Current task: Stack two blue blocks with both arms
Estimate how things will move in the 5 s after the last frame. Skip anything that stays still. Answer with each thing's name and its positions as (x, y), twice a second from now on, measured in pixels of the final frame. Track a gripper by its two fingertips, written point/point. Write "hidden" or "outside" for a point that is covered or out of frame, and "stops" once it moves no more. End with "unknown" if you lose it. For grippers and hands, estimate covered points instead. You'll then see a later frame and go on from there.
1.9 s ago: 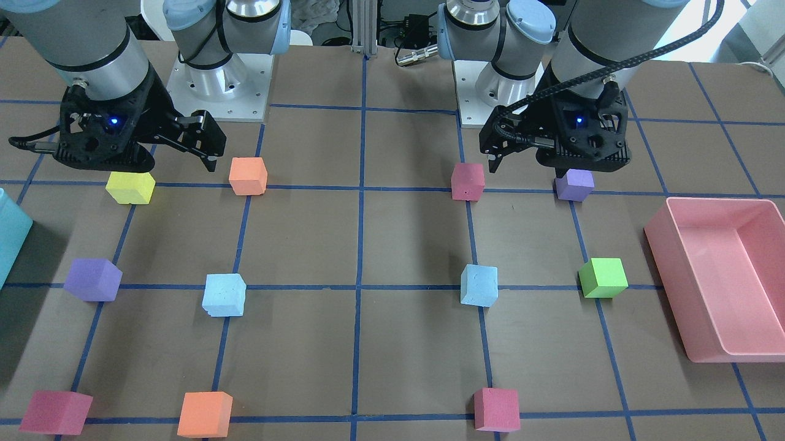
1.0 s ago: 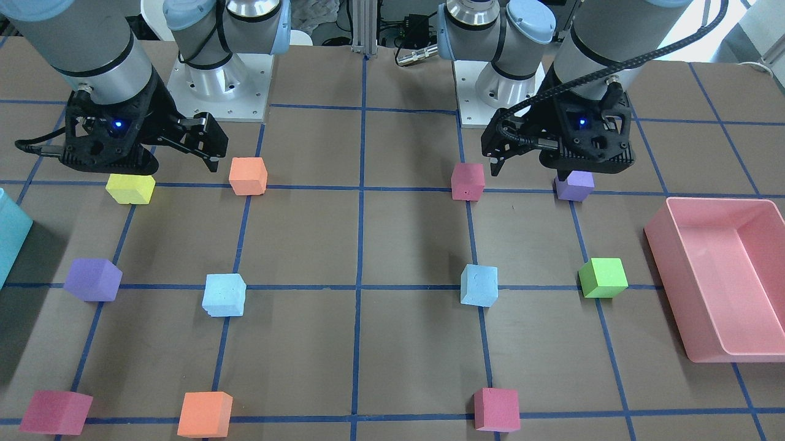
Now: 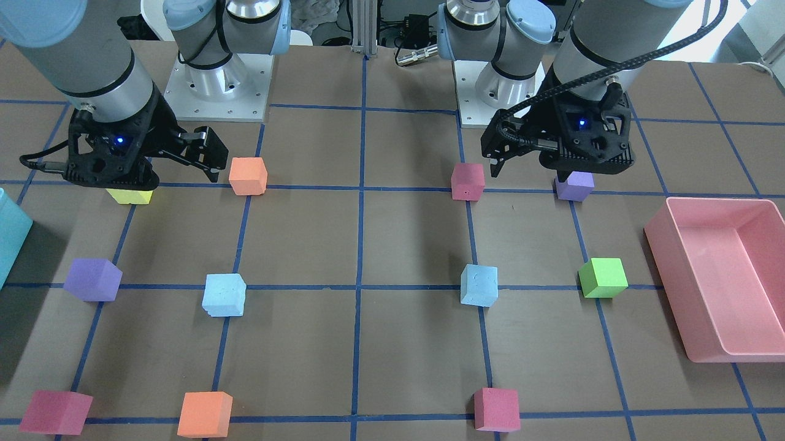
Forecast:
light blue block: (224, 295) (224, 295) (224, 295) (224, 295) (229, 296) (258, 299) (286, 303) (321, 309) (356, 315) stops
robot's left gripper: (556, 177)/(496, 172) (556, 177)/(496, 172) (556, 177)/(495, 172) (556, 177)/(495, 172) (556, 177)/(495, 172) (556, 177)/(495, 172) (555, 177)/(494, 173) (558, 190)/(499, 186) (544, 235)/(492, 232) (520, 259)/(474, 257) (509, 277)/(465, 275)
robot's right gripper: (215, 179)/(154, 175) (226, 237)/(170, 234) (239, 279)/(188, 280) (248, 293)/(200, 297) (252, 295)/(206, 301) (244, 304)/(217, 307) (290, 308)/(261, 309) (346, 307)/(321, 308) (365, 316)/(340, 315) (368, 317)/(343, 316) (375, 319)/(341, 318)

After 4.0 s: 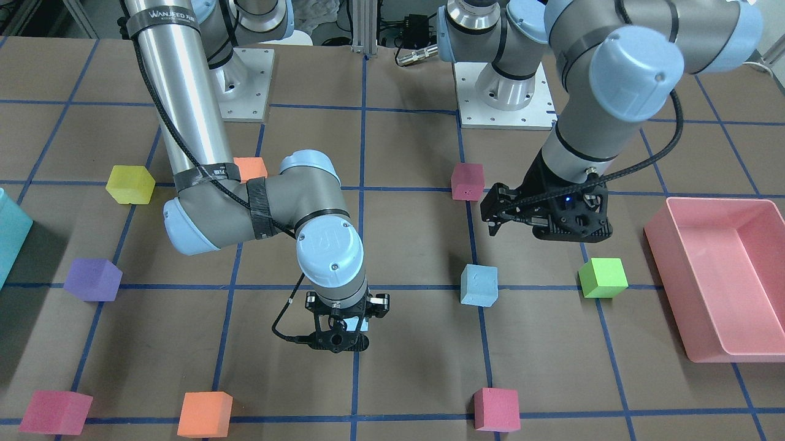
light blue block: (480, 285) (480, 285) (480, 285) (473, 286) (448, 289) (422, 291) (399, 293) (382, 296) (365, 299) (357, 300) (357, 301)
robot's left gripper: (546, 233)/(493, 230) (521, 258)/(475, 256) (509, 276)/(466, 274) (503, 287)/(462, 284) (495, 295)/(470, 292) (473, 300)/(447, 296) (407, 294)/(381, 293) (374, 303)/(348, 304) (381, 303)/(340, 304) (399, 293)/(347, 295) (460, 231)/(401, 234)
robot's right gripper: (365, 316)/(340, 315) (367, 317)/(343, 316) (374, 319)/(342, 318) (375, 320)/(329, 318) (309, 305)/(257, 301) (248, 244)/(189, 245) (222, 193)/(159, 196) (220, 183)/(156, 185) (210, 179)/(144, 180) stops

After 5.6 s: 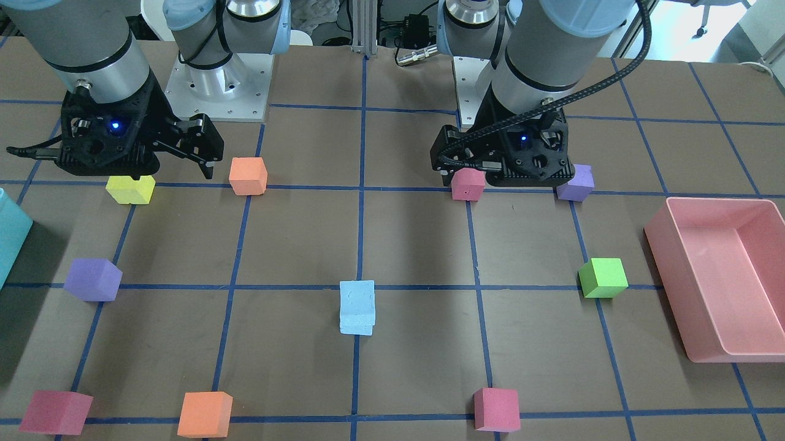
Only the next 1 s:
robot's left gripper: (506, 180)/(447, 181) (533, 178)/(474, 177) (538, 185)/(478, 185)

